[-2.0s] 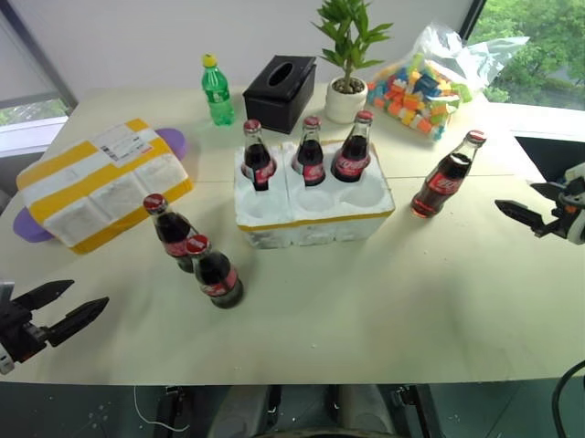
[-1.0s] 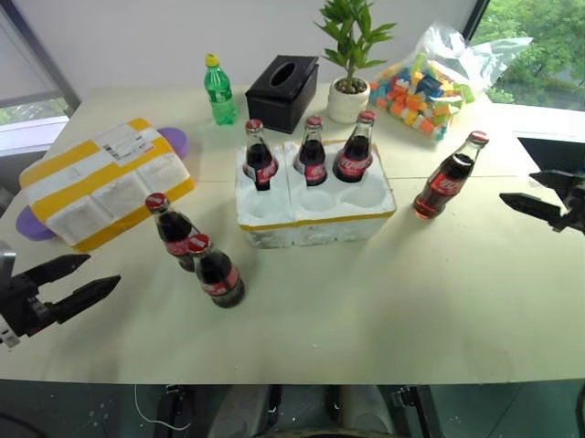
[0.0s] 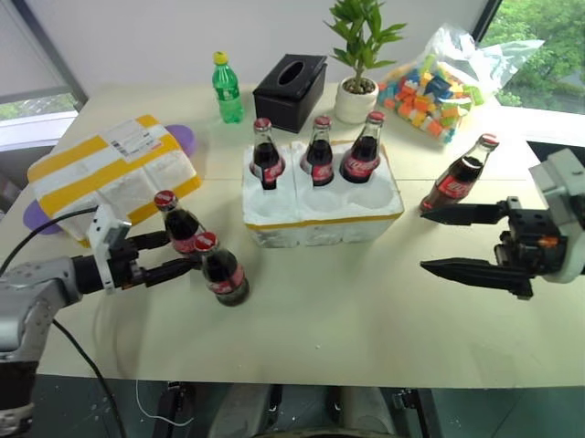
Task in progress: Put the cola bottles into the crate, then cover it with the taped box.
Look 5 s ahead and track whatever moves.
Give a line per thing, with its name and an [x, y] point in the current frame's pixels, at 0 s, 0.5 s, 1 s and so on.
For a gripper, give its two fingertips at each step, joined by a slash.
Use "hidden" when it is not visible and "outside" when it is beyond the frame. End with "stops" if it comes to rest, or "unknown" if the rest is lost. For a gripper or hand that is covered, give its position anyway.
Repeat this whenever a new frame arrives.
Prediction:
glass cola bottle: [185, 233] [183, 230] [185, 203] [217, 123] [279, 126] [274, 121] [310, 128] [320, 146] [322, 165] [323, 183] [324, 187]
left gripper: [179, 235]/[199, 260] [184, 233]/[200, 252] [186, 206]/[204, 230] [218, 136]/[233, 162] [278, 137]/[292, 159] [273, 132]/[288, 155] [309, 139]/[323, 162] [314, 146]/[326, 172] [295, 135]/[302, 165] [275, 123]/[277, 158] [222, 182]/[223, 222]
right gripper: [420, 215]/[420, 264] [413, 211]/[412, 258] [412, 213]/[409, 260] [420, 206]/[418, 259] [419, 206]/[412, 259] [421, 205]/[412, 255] [420, 203]/[409, 249] [424, 200]/[410, 245] [418, 195]/[405, 240] [412, 191]/[400, 235] [396, 194]/[388, 238]

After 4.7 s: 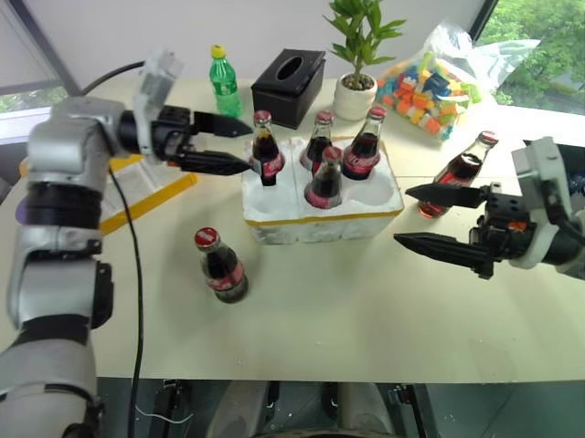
glass cola bottle: [221, 271] [221, 271] [221, 271] [221, 271] [211, 239] [208, 175] [245, 139] [271, 171] [272, 188] [268, 190] [268, 190]
left gripper: [253, 130]/[253, 166] [201, 217]/[202, 260] [195, 251]/[201, 294] [220, 252]/[232, 289] [219, 233]/[238, 264] [217, 176]/[241, 206] [251, 142]/[273, 167] [273, 162]/[289, 193] [245, 160]/[255, 199] [232, 182]/[246, 223] [242, 205]/[263, 246]
right gripper: [405, 192]/[393, 235] [391, 196]/[385, 239] [387, 200]/[385, 245] [391, 205]/[390, 252] [392, 210]/[392, 257] [391, 211]/[389, 258] [393, 211]/[387, 256] [396, 211]/[386, 255] [433, 206]/[408, 237] [471, 201]/[435, 213] [475, 188]/[439, 192]

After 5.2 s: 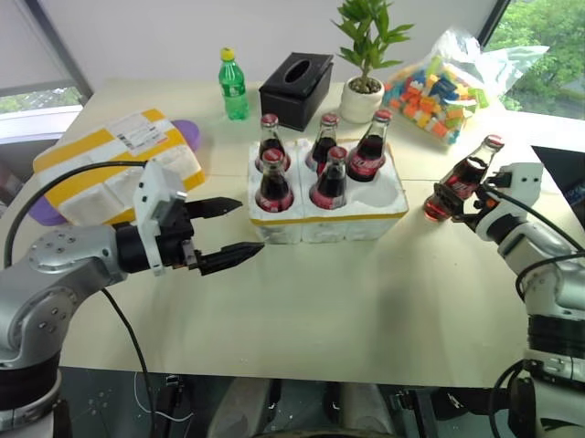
glass cola bottle: [457, 180] [467, 143] [423, 140] [385, 165] [373, 183] stops
white foam box with yellow tape: [112, 178] [112, 178] [112, 178] [112, 178] [112, 178] [112, 178] [112, 177] [114, 175] [115, 173] [117, 161] [173, 72]
left gripper: [243, 203]/[265, 245] [244, 203]/[266, 245] [244, 202]/[266, 243] [240, 197]/[264, 238] [228, 201]/[252, 240] [98, 223]/[138, 258] [31, 236]/[73, 265] [37, 218]/[67, 242] [44, 201]/[61, 219] [41, 174]/[56, 193] [77, 85]/[90, 114]
right gripper: [468, 179]/[434, 184] [470, 139]/[437, 145] [419, 138]/[388, 146] [380, 165]/[355, 177] [377, 173]/[352, 196] [409, 148]/[394, 186] [412, 138]/[403, 181] [415, 139]/[407, 185] [418, 141]/[411, 188] [423, 156]/[418, 201] [423, 162]/[414, 204]

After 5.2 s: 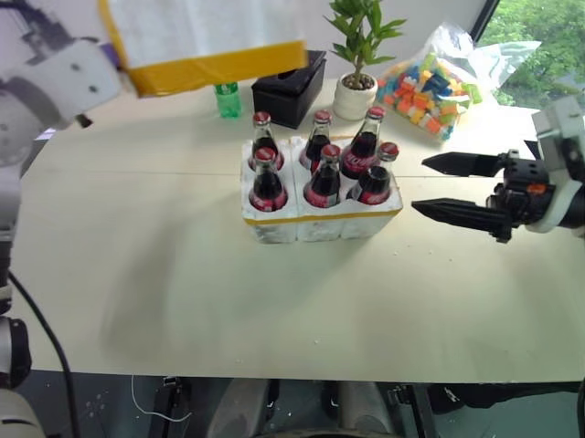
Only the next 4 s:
white foam box with yellow tape: [203, 25] [305, 60] [331, 82] [323, 92] [321, 98] [324, 94] [326, 98] [323, 129] [324, 152]
left gripper: [97, 40]/[110, 75] [179, 26]/[185, 67] [219, 82]/[228, 111] [209, 79]/[216, 112] [206, 91]/[212, 123] [207, 90]/[208, 117] [209, 99]/[206, 120] [218, 135]/[213, 151] [199, 160]/[202, 193]
right gripper: [421, 162]/[410, 203] [444, 171]/[430, 205] [452, 170]/[436, 205] [452, 169]/[436, 203] [452, 166]/[434, 200] [451, 163]/[433, 197] [449, 161]/[431, 195] [447, 162]/[429, 196] [446, 168]/[428, 202]

